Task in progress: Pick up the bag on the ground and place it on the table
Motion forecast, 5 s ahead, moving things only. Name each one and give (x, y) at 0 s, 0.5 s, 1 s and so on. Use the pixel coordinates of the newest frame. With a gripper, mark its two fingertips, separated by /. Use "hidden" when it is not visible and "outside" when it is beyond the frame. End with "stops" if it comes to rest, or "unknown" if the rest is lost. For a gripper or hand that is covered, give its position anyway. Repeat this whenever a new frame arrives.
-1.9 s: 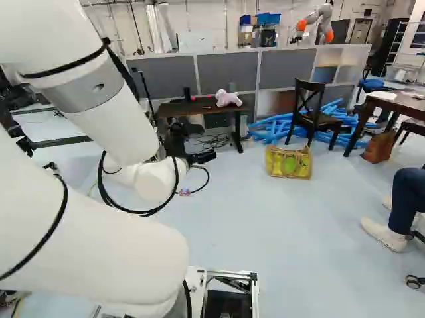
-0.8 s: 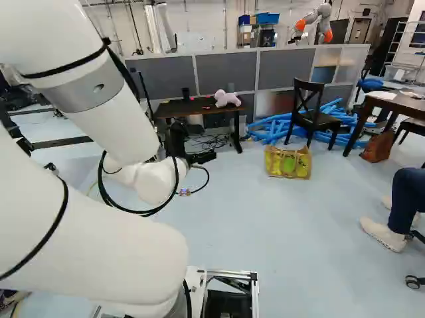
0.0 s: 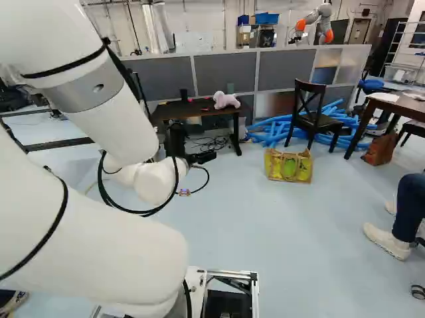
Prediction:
yellow and green burlap tote bag: (288, 166) (289, 170) (290, 174) (290, 179) (275, 180) (260, 183) (246, 188) (240, 195) (238, 205) (237, 215) (236, 224)

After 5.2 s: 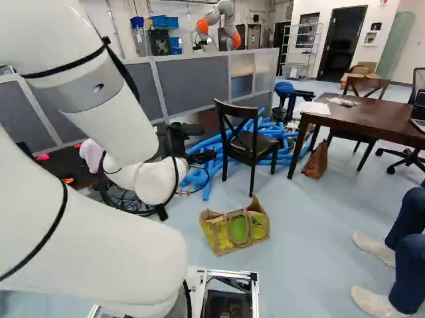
black gripper with orange fingertips: (216, 156)/(202, 150) (217, 152)/(203, 147) (219, 150)/(206, 145) (221, 150)/(209, 145) (225, 154)/(213, 148) (228, 160)/(217, 154) (231, 167)/(220, 160) (232, 174)/(222, 167) (232, 181)/(224, 174) (232, 188)/(224, 181) (231, 195)/(224, 188)

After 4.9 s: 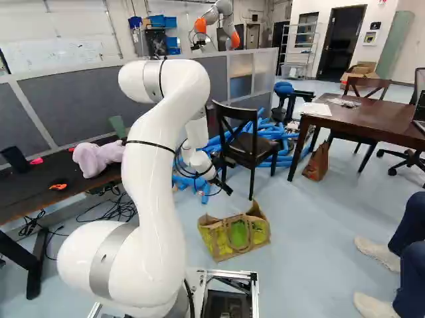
black gripper with orange fingertips: (232, 194)/(224, 187) (230, 201)/(222, 193) (227, 209)/(220, 201) (224, 217)/(218, 207) (224, 221)/(218, 212) (226, 225)/(220, 215) (228, 227)/(222, 218) (228, 233)/(222, 223) (226, 237)/(221, 228) (224, 233)/(222, 230) (224, 230)/(222, 228)

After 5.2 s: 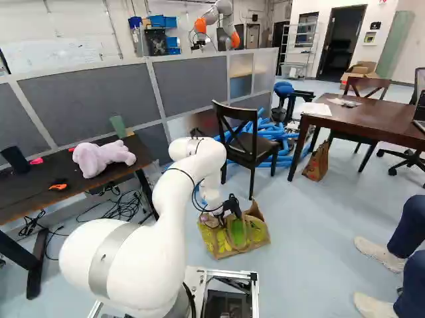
yellow and green burlap tote bag: (234, 233) (232, 229) (228, 228) (224, 228) (218, 229) (215, 231) (215, 230) (216, 228) (215, 226) stops
black gripper with orange fingertips: (224, 229)/(222, 227) (223, 225)/(222, 223) (219, 226)/(218, 224) (215, 227)/(214, 225) (209, 229)/(208, 227) (207, 233)/(206, 231) (206, 232)/(204, 230) (205, 231)/(203, 229) (203, 230)/(202, 228) (200, 227)/(199, 225) (198, 225)/(197, 223)

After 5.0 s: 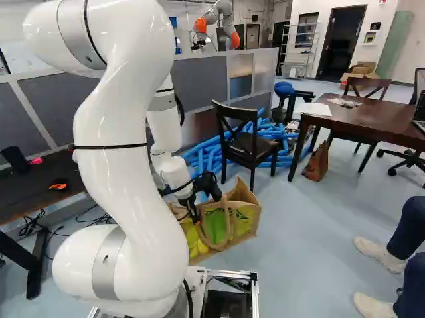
yellow and green burlap tote bag: (214, 223) (216, 218) (220, 211) (230, 204) (240, 192) (245, 190) (248, 191) (246, 192) (243, 187) (238, 174) (229, 162)
black gripper with orange fingertips: (198, 225)/(197, 223) (201, 220)/(200, 218) (207, 212)/(206, 211) (216, 201)/(215, 199) (225, 191)/(223, 189) (230, 190)/(229, 188) (235, 191)/(234, 189) (238, 192)/(236, 190) (240, 187)/(238, 185) (236, 176)/(234, 174) (229, 163)/(227, 161)

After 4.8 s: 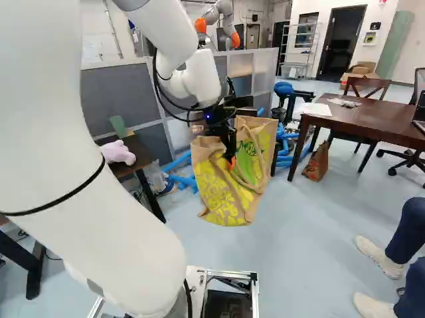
yellow and green burlap tote bag: (232, 169) (225, 154) (219, 143) (209, 129) (196, 121) (184, 112) (180, 108) (176, 104) stops
black gripper with orange fingertips: (232, 170)/(230, 168) (226, 155)/(224, 153) (219, 144)/(217, 142) (210, 132)/(208, 130) (197, 123)/(195, 121) (185, 113)/(183, 111) (181, 109)/(178, 107) (177, 105)/(174, 103) stops

